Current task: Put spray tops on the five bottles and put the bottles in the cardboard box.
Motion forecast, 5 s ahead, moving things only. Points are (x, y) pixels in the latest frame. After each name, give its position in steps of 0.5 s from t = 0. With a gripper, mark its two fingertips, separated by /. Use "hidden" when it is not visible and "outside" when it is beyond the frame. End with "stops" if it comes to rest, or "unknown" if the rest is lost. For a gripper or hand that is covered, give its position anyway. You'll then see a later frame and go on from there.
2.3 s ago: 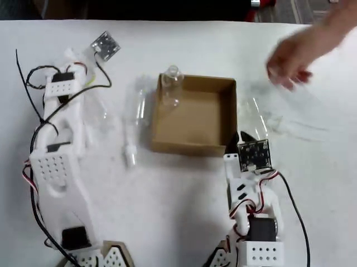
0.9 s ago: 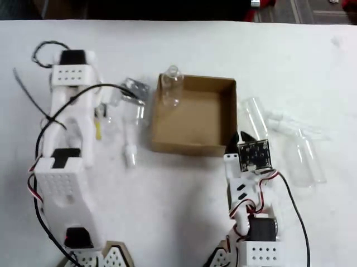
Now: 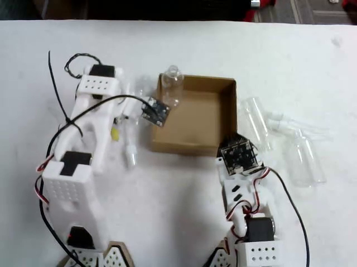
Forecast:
clear plastic bottle: (112, 120) (110, 120) (109, 120) hidden hidden hidden hidden (198, 99) (199, 94) (198, 90) (198, 90)
left gripper: (114, 121)/(115, 140) (113, 125)/(114, 141) (112, 128)/(112, 141) (116, 117)/(117, 127) (120, 105)/(123, 113) (152, 97)/(166, 100) (180, 92)/(192, 96) (208, 68)/(218, 70) (207, 67)/(216, 68) (205, 61)/(213, 63) (205, 63)/(213, 65)
right gripper: (229, 134)/(235, 133) (229, 134)/(235, 133) (229, 134)/(235, 133) (229, 134)/(235, 133) (229, 134)/(235, 133) (229, 134)/(235, 133) (233, 133)/(238, 132) (244, 131)/(249, 130) stops

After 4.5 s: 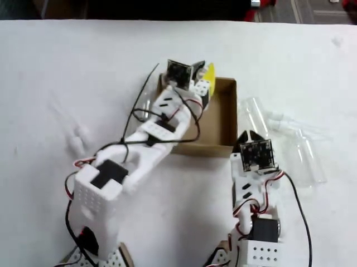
clear plastic bottle: (144, 102) (144, 102) (144, 102) (144, 102) (144, 102) (144, 102) (144, 102) (144, 102) (144, 102) (138, 102) (133, 102)
left gripper: (205, 61)/(213, 63) (205, 63)/(213, 65) (205, 63)/(226, 69) (205, 30)/(231, 35) (122, 61)/(155, 70) (77, 64)/(110, 64) (118, 62)/(142, 59) (133, 69)/(153, 67) (137, 77)/(158, 75) (137, 79)/(150, 81) (132, 80)/(146, 82)
right gripper: (245, 131)/(250, 130) (245, 131)/(250, 130) (243, 130)/(248, 130) (243, 130)/(248, 130) (243, 130)/(248, 130) (242, 130)/(247, 130) (239, 131)/(244, 130) stops

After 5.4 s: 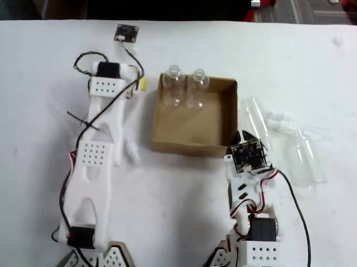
clear plastic bottle: (128, 103) (128, 103) (132, 105) (128, 102) hidden hidden hidden (47, 121) (99, 114) (143, 114) (160, 118)
left gripper: (128, 81)/(143, 83) (132, 81)/(144, 87) (139, 88)/(147, 94) (133, 72)/(143, 76) (109, 35)/(123, 36) (72, 17)/(93, 16) (41, 44)/(68, 45) (28, 65)/(56, 66) (80, 61)/(97, 59) (130, 70)/(143, 70) (155, 82)/(167, 84)

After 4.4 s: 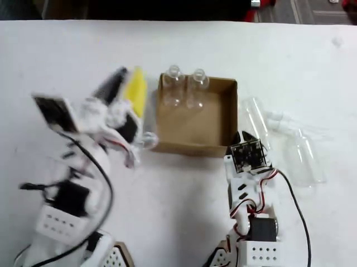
clear plastic bottle: (139, 113) (156, 117) (173, 121) (181, 123) (181, 122) (178, 122) stops
left gripper: (125, 68)/(138, 67) (150, 80)/(163, 81) (175, 92)/(187, 95) (185, 98)/(197, 102) (186, 99)/(200, 105) (180, 94)/(203, 103) (148, 77)/(175, 83) (99, 100)/(125, 96) (55, 122)/(81, 112) (28, 146)/(54, 139) (41, 137)/(65, 130)
right gripper: (237, 131)/(242, 131) (237, 131)/(242, 131) (237, 131)/(242, 131) (237, 131)/(242, 131) (237, 131)/(242, 131) (237, 131)/(242, 131) (237, 131)/(242, 131) (237, 131)/(242, 131) (237, 132)/(242, 131) (232, 133)/(237, 133) (230, 134)/(236, 133)

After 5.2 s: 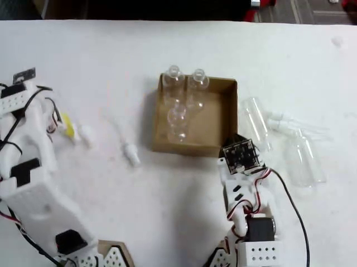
white spray top with tube: (77, 125) (77, 125) (79, 125) (87, 125) (96, 124) (105, 123) (110, 122) hidden hidden hidden hidden
left gripper: (46, 133)/(70, 127) (41, 133)/(58, 128) (43, 130)/(54, 128) (69, 120)/(80, 120) (75, 113)/(86, 113) (76, 107)/(87, 107) (84, 105)/(95, 106) (102, 112)/(113, 113) (106, 113)/(117, 116) (109, 117)/(120, 119) (113, 121)/(123, 124)
right gripper: (230, 135)/(235, 133) (230, 135)/(235, 133) (230, 135)/(235, 133) (230, 135)/(235, 133) (230, 135)/(235, 133) (229, 135)/(235, 133) (229, 135)/(234, 133) (229, 135)/(234, 133) (229, 135)/(234, 133) (232, 131)/(238, 130) (262, 119)/(271, 117)

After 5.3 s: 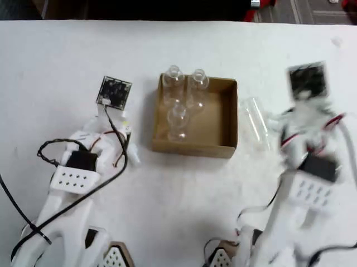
clear plastic bottle: hidden hidden (305, 159) (305, 159) hidden hidden hidden hidden (247, 112) (249, 94) (237, 78)
right gripper: (288, 112)/(302, 110) (293, 122)/(312, 122) (292, 125)/(312, 130) (289, 128)/(305, 131) (298, 120)/(313, 122) (307, 112)/(320, 114) (294, 93)/(310, 91) (268, 91)/(285, 88) (239, 91)/(255, 87) (250, 64)/(265, 63) (244, 47)/(257, 47)

